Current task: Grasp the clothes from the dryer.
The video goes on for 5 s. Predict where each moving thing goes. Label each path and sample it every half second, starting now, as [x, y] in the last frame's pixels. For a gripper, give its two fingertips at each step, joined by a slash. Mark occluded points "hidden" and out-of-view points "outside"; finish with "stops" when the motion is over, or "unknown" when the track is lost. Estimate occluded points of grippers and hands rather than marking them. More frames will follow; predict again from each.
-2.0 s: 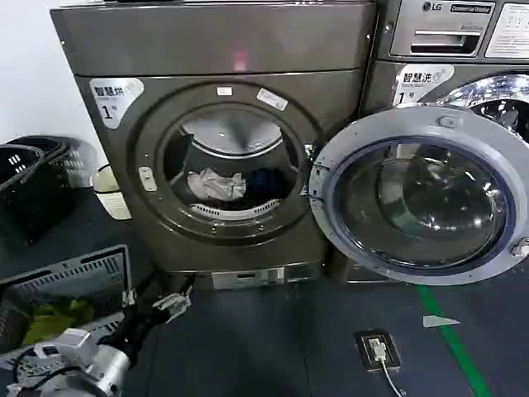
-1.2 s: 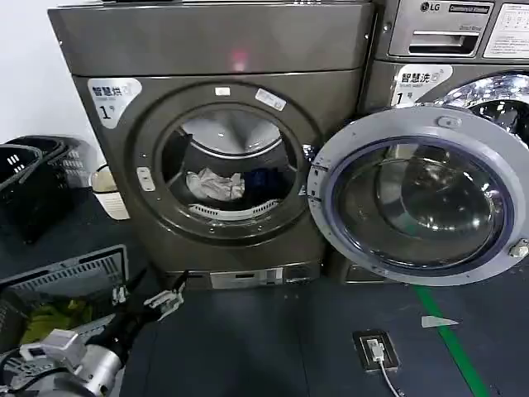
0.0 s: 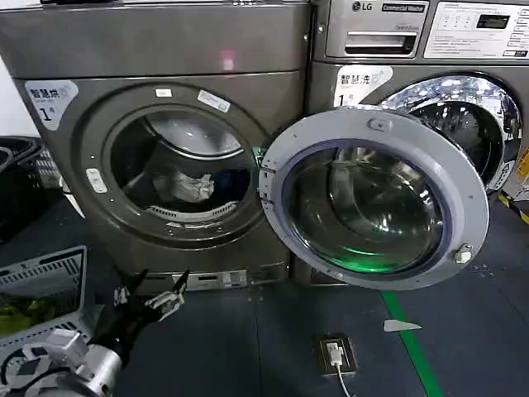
light grey garment: [184, 187] [184, 189] [181, 198] [180, 210] [175, 220] [175, 231] [175, 244] [172, 256] stops
robot's left gripper: [153, 273]/[186, 273] [151, 271]/[184, 271] [149, 270]/[182, 270] [149, 270]/[182, 270] [150, 270]/[183, 270] [150, 270]/[183, 270] [150, 269]/[183, 270] [150, 270]/[183, 270] [154, 259]/[185, 259] [163, 222]/[191, 221] [176, 195]/[201, 193]

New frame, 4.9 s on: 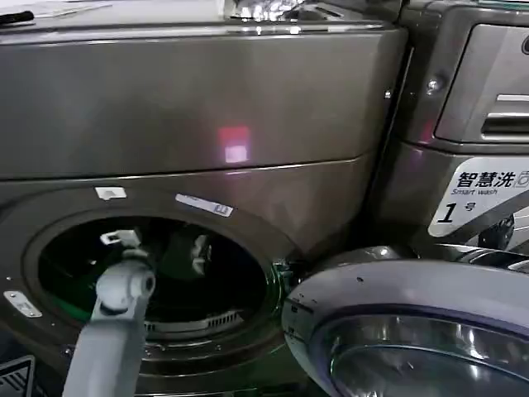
light grey garment: [172, 256] [172, 256] [172, 256] [172, 256] [172, 256] [172, 256] [172, 256] [174, 253] [176, 249] [176, 237] [174, 227]
robot's left gripper: [172, 198]/[198, 197] [186, 182]/[210, 181] [195, 175]/[217, 176] [222, 189]/[239, 202] [207, 210]/[213, 230] [187, 223]/[184, 244] [183, 238]/[178, 259] [181, 255]/[181, 255] [190, 244]/[190, 244] [207, 209]/[207, 209] [208, 184]/[208, 184]

